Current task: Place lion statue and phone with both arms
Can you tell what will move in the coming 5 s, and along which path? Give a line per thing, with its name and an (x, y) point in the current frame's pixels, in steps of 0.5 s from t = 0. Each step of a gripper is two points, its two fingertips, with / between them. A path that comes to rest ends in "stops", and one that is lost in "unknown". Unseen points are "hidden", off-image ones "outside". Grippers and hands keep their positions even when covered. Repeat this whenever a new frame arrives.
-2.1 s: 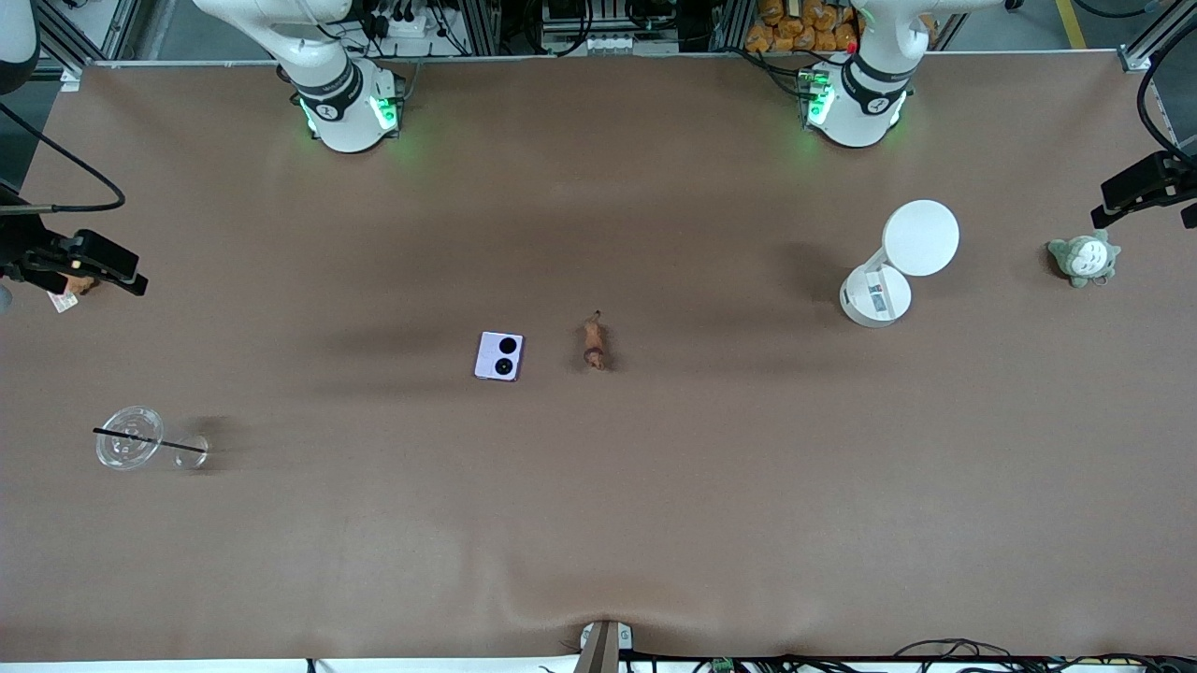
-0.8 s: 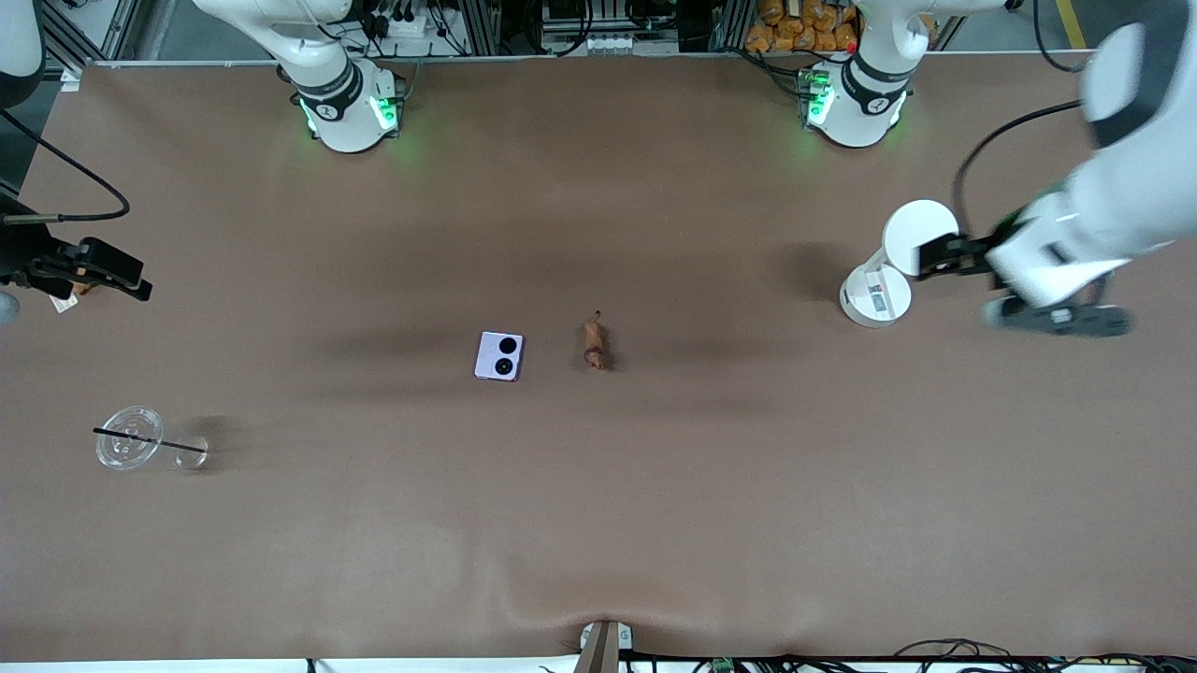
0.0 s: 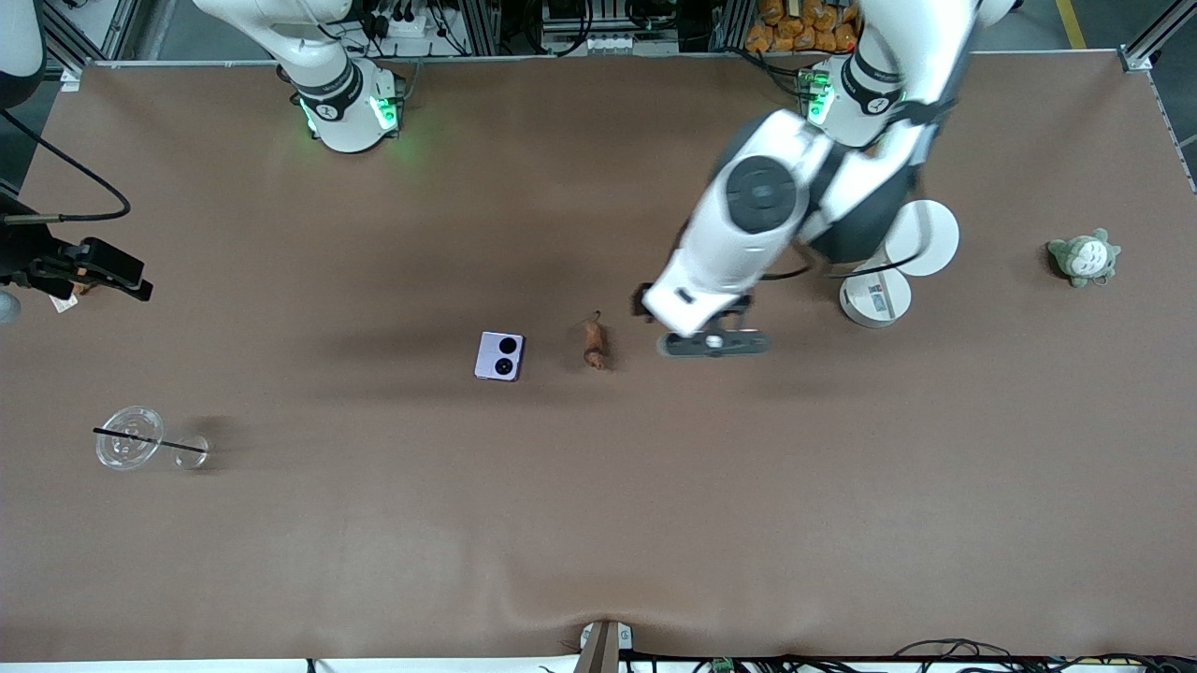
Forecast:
robot's left gripper: (656, 319)/(715, 317) (596, 341)/(650, 336) (563, 346)/(613, 341) (571, 347)/(615, 343) (582, 346)/(605, 344) (639, 365)/(658, 364) (718, 345)/(737, 344) (758, 313)/(776, 313) (788, 306)/(806, 307) (775, 302)/(813, 303) (785, 316)/(841, 316)
robot's right gripper: (75, 294)/(148, 294) (75, 294)/(148, 294) (73, 293)/(145, 294) (71, 293)/(143, 294) (71, 293)/(144, 294) (70, 293)/(143, 294) (76, 296)/(148, 296) (112, 313)/(181, 317) (154, 328)/(220, 333) (217, 346)/(283, 347) (303, 360)/(366, 358)

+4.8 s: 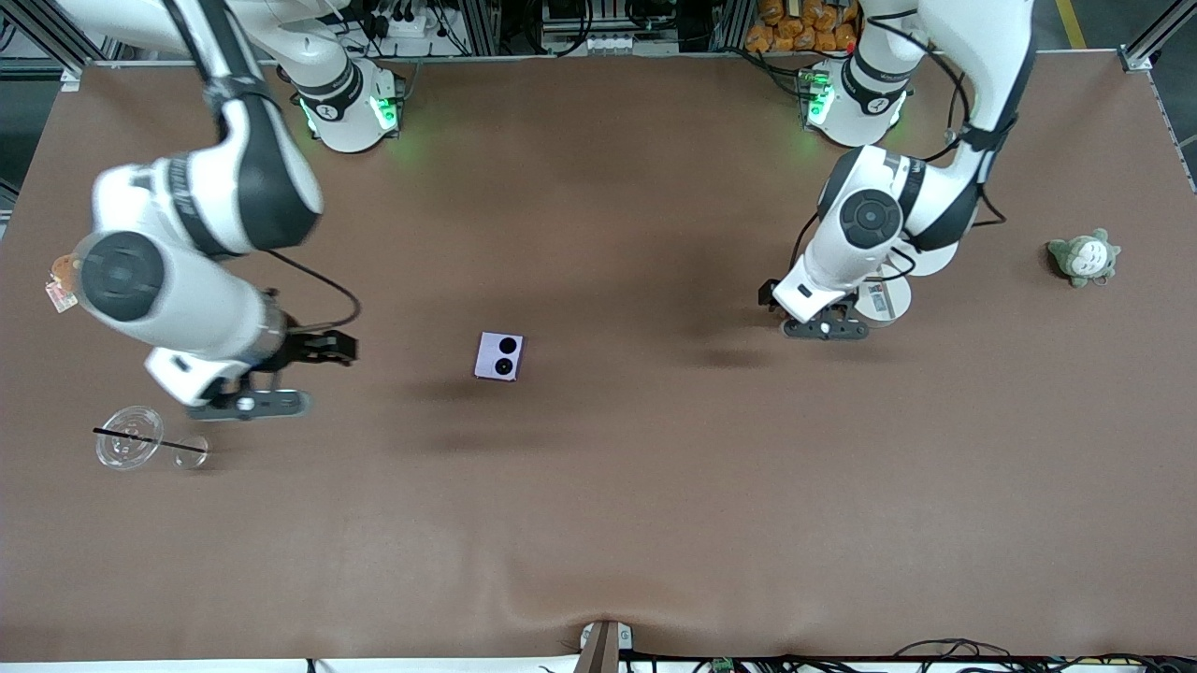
lavender flip phone: (499, 355) (499, 355) (499, 355) (499, 355) (499, 355) (499, 355) (499, 355) (498, 357) (378, 380) (286, 415) (265, 444)
robot's left gripper: (774, 309)/(825, 310) (821, 335)/(885, 332) (916, 354)/(984, 341) (982, 346)/(1055, 335) (1026, 239)/(1107, 237) (1072, 183)/(1157, 187) (1055, 195)/(1138, 200) (1052, 204)/(1134, 209) (1050, 208)/(1131, 212) (1048, 211)/(1129, 215) (1041, 213)/(1122, 218)
robot's right gripper: (283, 362)/(347, 358) (318, 367)/(379, 366) (409, 364)/(464, 366) (458, 358)/(508, 360) (467, 362)/(515, 364) (470, 362)/(517, 366) (472, 363)/(518, 368) (478, 365)/(518, 370) (364, 387)/(407, 396) (257, 426)/(303, 429) (231, 475)/(275, 472)

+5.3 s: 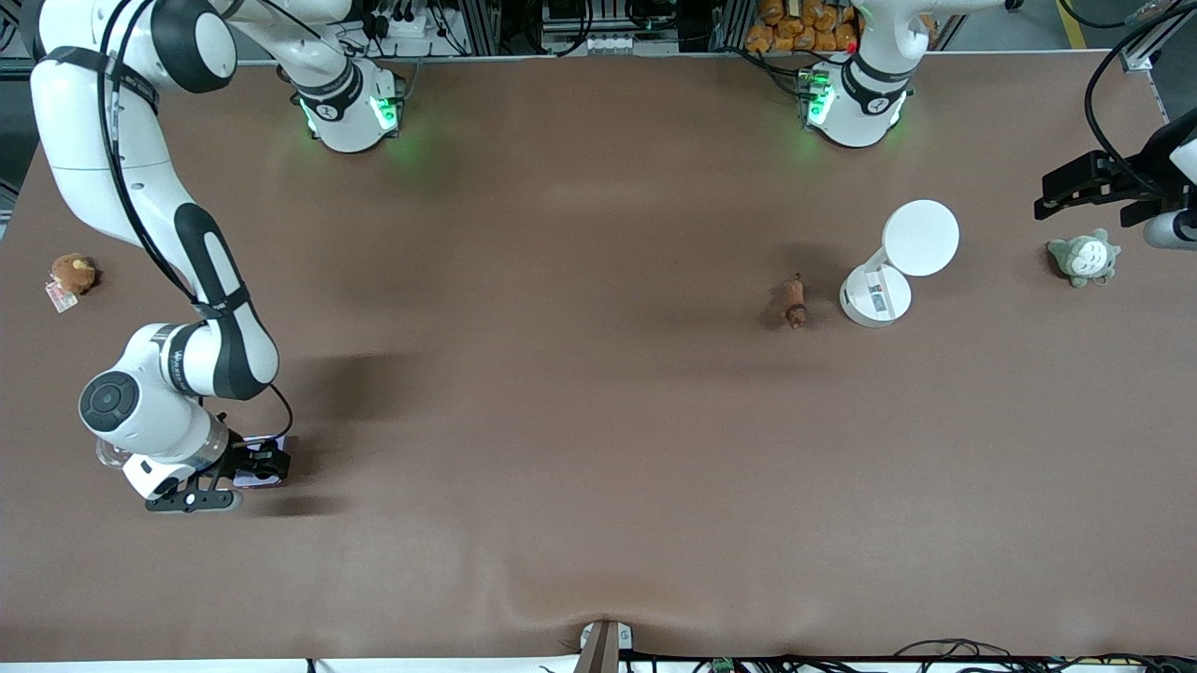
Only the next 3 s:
robot's right gripper: (237, 475)/(281, 473) (222, 465)/(265, 465) (216, 463)/(265, 464) (191, 489)/(246, 488) (130, 429)/(195, 426) (113, 316)/(184, 315) (50, 241)/(128, 244)

